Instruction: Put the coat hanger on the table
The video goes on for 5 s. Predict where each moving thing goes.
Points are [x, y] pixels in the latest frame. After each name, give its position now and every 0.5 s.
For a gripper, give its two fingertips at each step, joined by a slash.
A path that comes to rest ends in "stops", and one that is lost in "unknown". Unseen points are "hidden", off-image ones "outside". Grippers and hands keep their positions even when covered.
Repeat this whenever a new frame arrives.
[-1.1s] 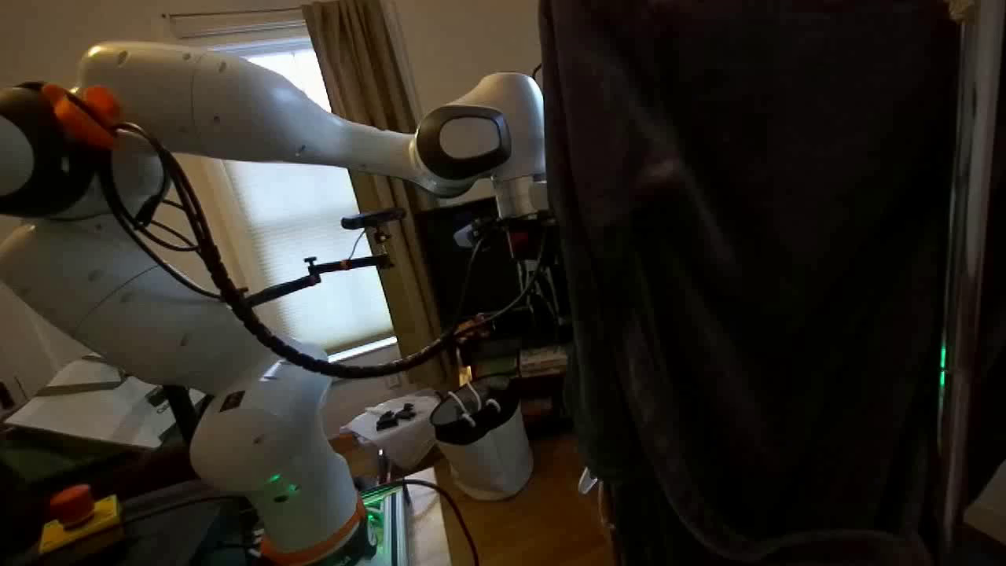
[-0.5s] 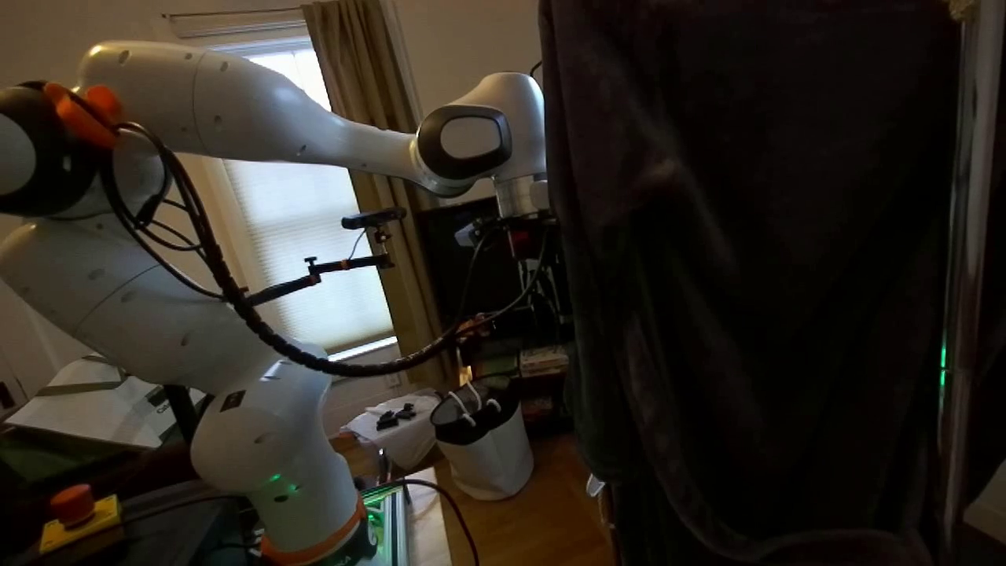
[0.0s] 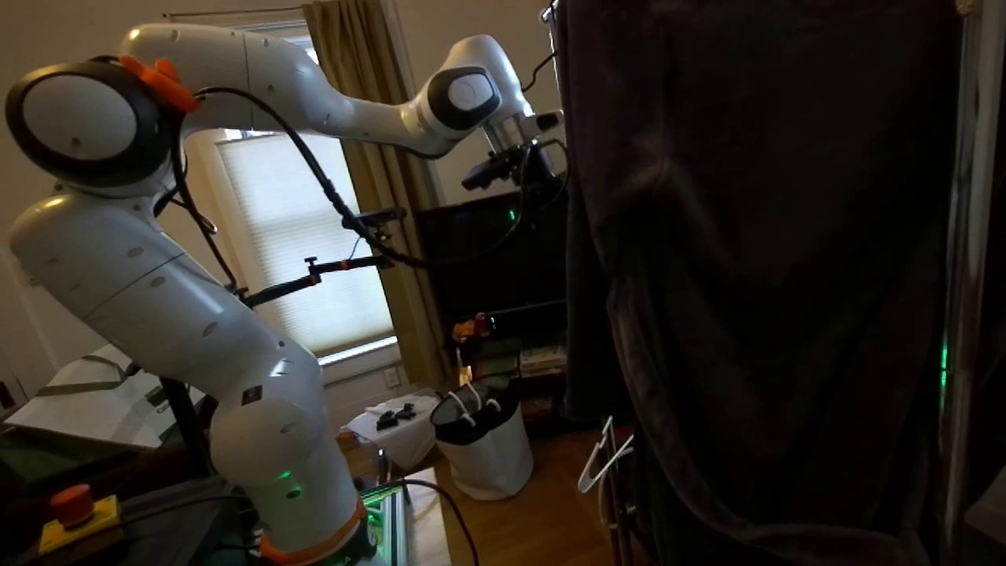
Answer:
black coat hanger: [566, 83] [564, 82] [563, 83] [563, 83] [566, 85] [568, 86] [565, 83] [566, 83] [565, 81] [560, 76] [546, 62]
gripper: [580, 229]/[549, 237] [565, 99]/[534, 121] [537, 70]/[507, 95] [526, 66]/[498, 82] [541, 82]/[520, 93] [538, 78]/[518, 90] [533, 75]/[511, 87] [556, 106]/[542, 114] [545, 101]/[542, 103] [536, 95]/[535, 95] [514, 63]/[514, 64]

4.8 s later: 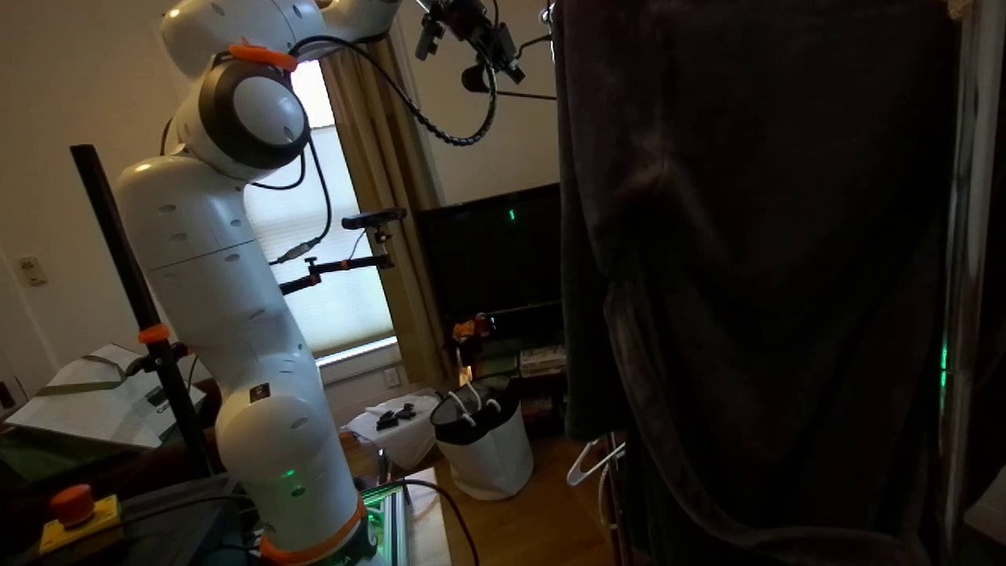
black coat hanger: [553, 68] [536, 54] [525, 90] [538, 211] [517, 307] [495, 352] [502, 378] [545, 393] [585, 385] [595, 398] [611, 420]
gripper: [524, 78]/[523, 79] [501, 61]/[501, 61] [489, 103]/[488, 104] [503, 201]/[502, 201] [492, 292]/[491, 292] [471, 314]/[470, 313] [477, 342]/[476, 341] [524, 358]/[523, 358] [570, 339]/[569, 339] [570, 351]/[569, 351] [577, 370]/[576, 370]

